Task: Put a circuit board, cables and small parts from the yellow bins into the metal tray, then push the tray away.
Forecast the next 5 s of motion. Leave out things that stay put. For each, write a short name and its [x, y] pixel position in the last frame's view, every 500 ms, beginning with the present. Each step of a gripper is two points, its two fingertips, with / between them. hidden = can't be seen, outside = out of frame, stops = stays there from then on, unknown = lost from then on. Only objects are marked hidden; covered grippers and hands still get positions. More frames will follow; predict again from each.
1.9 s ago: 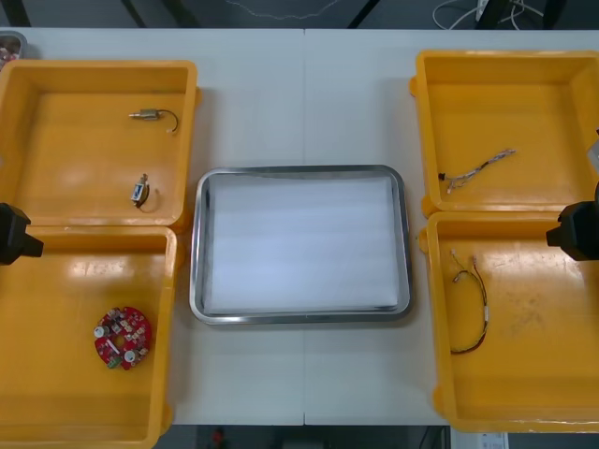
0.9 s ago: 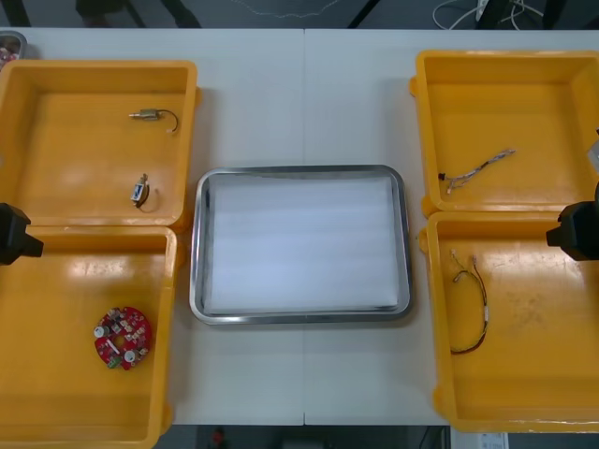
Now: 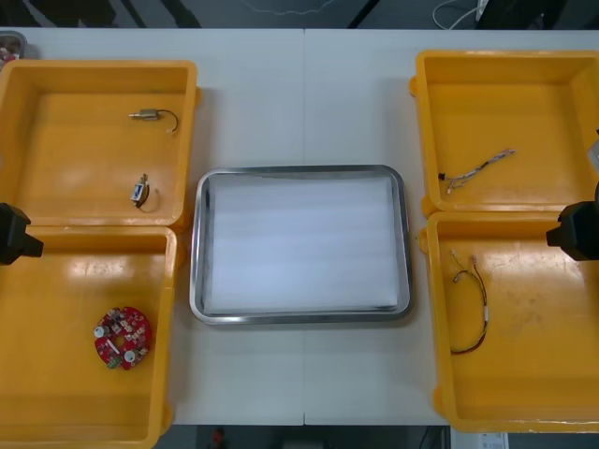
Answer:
red round circuit board: [123, 338] [123, 338] [123, 338] [123, 338] [123, 338] [123, 338] [123, 338] [123, 338] [123, 338] [122, 338] [109, 340]
robot's left gripper: [38, 252]/[1, 254] [38, 252]/[1, 254] [38, 252]/[1, 254] [38, 252]/[1, 254] [35, 280]/outside [57, 288]/[25, 292] [93, 309]/[64, 309] [106, 327]/[78, 326] [112, 329]/[84, 328] [107, 332]/[89, 331] [102, 330]/[94, 330]
robot's right gripper: [549, 240]/[585, 239] [549, 240]/[585, 239] [549, 240]/[585, 239] [549, 240]/[585, 239] [551, 240]/[587, 238] [548, 249]/[585, 248] [533, 287]/[568, 289] [511, 300]/[544, 304] [488, 297]/[520, 301] [476, 308]/[506, 312] [472, 320]/[502, 323]

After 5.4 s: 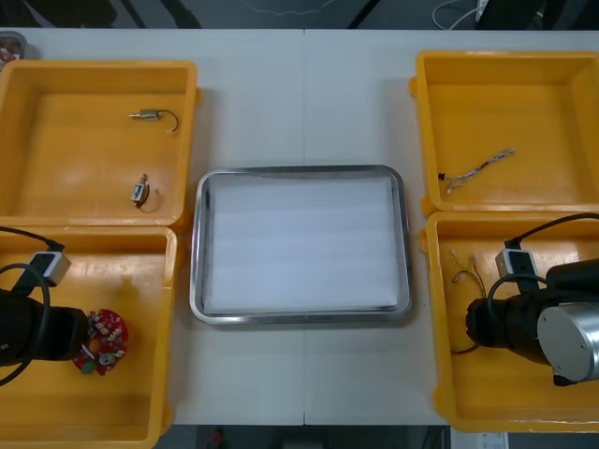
red round circuit board: [98, 342] [101, 303] [160, 276] [213, 267] [240, 271] [244, 275] stops
red, yellow and black cable: [475, 304] [475, 304] [475, 304] [477, 310] [494, 318] [522, 301] [545, 269] [547, 258] [495, 247] [420, 251] [363, 266]
robot's left gripper: [81, 335]/[71, 335] [79, 297]/[70, 295] [149, 263]/[139, 261] [208, 251]/[198, 250] [228, 264]/[220, 263] [244, 269]/[216, 264] [233, 254]/[202, 250] [183, 200]/[151, 203] [136, 180]/[105, 185] [136, 169]/[109, 174] [159, 194]/[133, 196]
robot's right gripper: [470, 322]/[499, 325] [470, 324]/[500, 326] [465, 319]/[494, 321] [481, 327]/[482, 327] [505, 331]/[505, 331] [538, 304]/[539, 304] [568, 267]/[568, 267] [578, 254]/[578, 254] [508, 229]/[509, 228] [433, 235]/[433, 234] [374, 251]/[374, 251]

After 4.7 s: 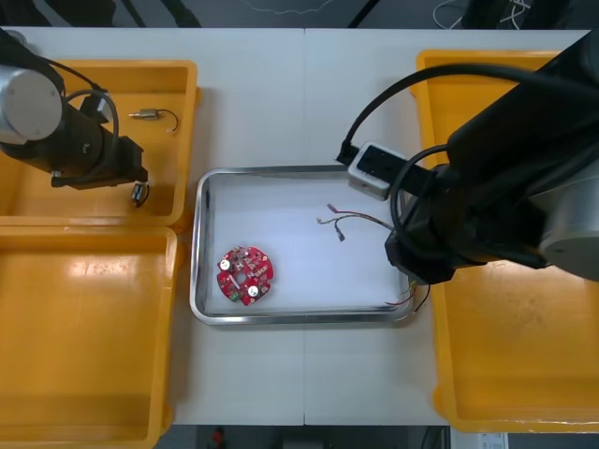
red, yellow and black cable: [388, 254] [346, 274] [335, 282] [338, 278] stops
small blue and silver solenoid: [140, 192] [140, 192] [140, 192] [123, 185] [113, 173] [138, 171] [195, 190] [231, 211] [241, 221] stops
robot's left gripper: [147, 180]/[120, 184] [159, 198]/[133, 200] [149, 191]/[141, 192] [132, 186]/[124, 187] [117, 167]/[107, 168] [147, 169]/[136, 168] [212, 186]/[201, 187] [246, 211]/[236, 211] [256, 220]/[236, 219] [256, 207]/[226, 206] [198, 146]/[167, 155]
robot's right gripper: [399, 236]/[399, 236] [357, 254]/[357, 253] [340, 270]/[340, 269] [346, 262]/[346, 261] [349, 271]/[351, 241] [368, 247]/[376, 216] [400, 178]/[418, 146] [464, 125]/[492, 97] [505, 127]/[538, 112] [509, 132]/[544, 134] [490, 119]/[519, 133]

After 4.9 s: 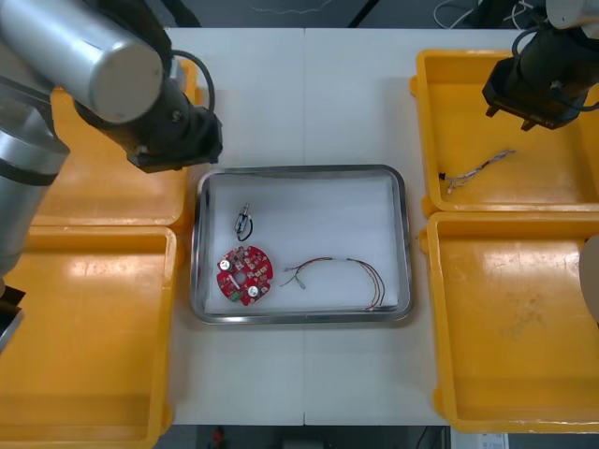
twisted white and black cable: [476, 170] [476, 170] [476, 170] [476, 170] [476, 170] [475, 172] [474, 173] [480, 154] [482, 114] [456, 113] [399, 149]
small silver solenoid with curved wire: hidden [153, 116] [153, 116] [153, 116] [153, 116] [153, 115] [153, 113] [139, 117] [134, 121] [131, 122] [132, 128]
robot's left gripper: [213, 159]/[181, 166] [159, 123]/[131, 140] [141, 107]/[116, 125] [141, 103]/[119, 122] [152, 99]/[132, 118] [163, 107]/[143, 124] [161, 110]/[141, 126] [151, 123]/[150, 123] [143, 131]/[143, 131] stops
robot's right gripper: [491, 117]/[521, 129] [485, 136]/[510, 153] [472, 150]/[495, 167] [465, 152]/[487, 170] [469, 163]/[490, 181] [462, 162]/[482, 180] [470, 175]/[470, 175] [488, 167]/[489, 167] [490, 110]/[490, 110] [453, 119]/[454, 119] [402, 156]/[402, 155]

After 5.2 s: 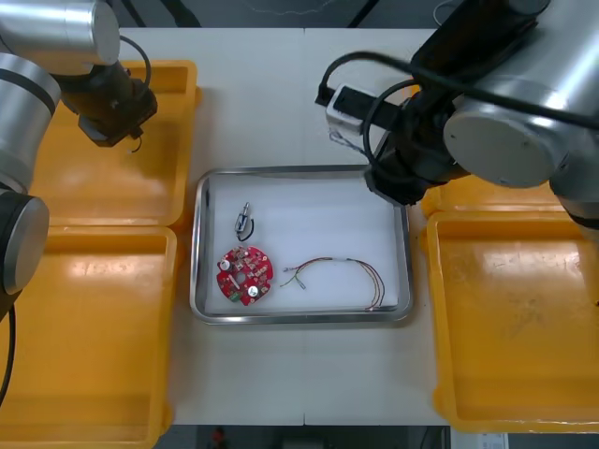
twisted white and black cable: [376, 164] hidden hidden hidden hidden [343, 214] stops
small silver solenoid with curved wire: [132, 130] [121, 143] [117, 146] [117, 146] [116, 146] [109, 152] [106, 151] [117, 145] [166, 156] [215, 166] [249, 200]
robot's left gripper: [139, 137]/[139, 137] [138, 143]/[128, 151] [139, 130]/[116, 147] [121, 114]/[99, 134] [118, 133]/[98, 152] [119, 144]/[100, 161] [111, 150]/[105, 155] [111, 134]/[104, 139] [146, 123]/[137, 127] [221, 156]/[212, 159] [265, 199]/[256, 201]
robot's right gripper: [381, 167]/[382, 166] [350, 187]/[350, 186] [344, 209]/[344, 209] [349, 218]/[345, 192] [355, 227]/[350, 197] [367, 212]/[368, 176] [413, 167]/[428, 128] [472, 152]/[504, 127] [555, 175]/[595, 164] [586, 213]/outside [580, 236]/outside

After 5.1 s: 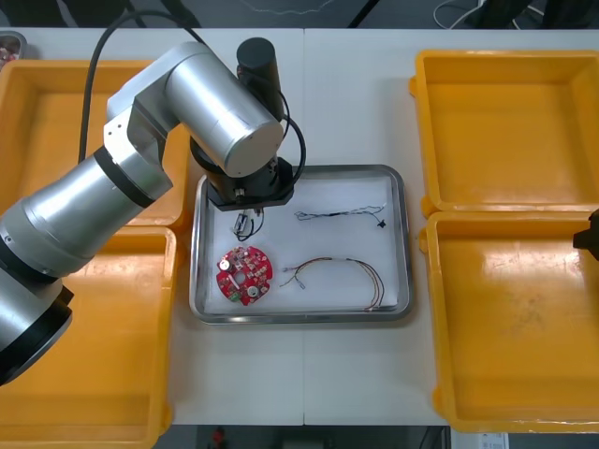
small silver solenoid with curved wire: [256, 208] [273, 217] stops
robot's left gripper: [267, 204]/[258, 206] [281, 211]/[252, 214] [274, 200]/[243, 204] [240, 167]/[208, 179] [164, 187]/[132, 192] [83, 227]/[51, 230] [54, 257]/[20, 262] [37, 280]/[1, 286] [34, 283]/outside stops
robot's right gripper: [574, 244]/outside [562, 251]/[597, 261] [550, 255]/[586, 258] [517, 255]/[551, 247] [435, 257]/[461, 237] [398, 293]/[417, 262] [349, 312]/[359, 277] [309, 329]/[316, 295] [297, 334]/[302, 301] stops

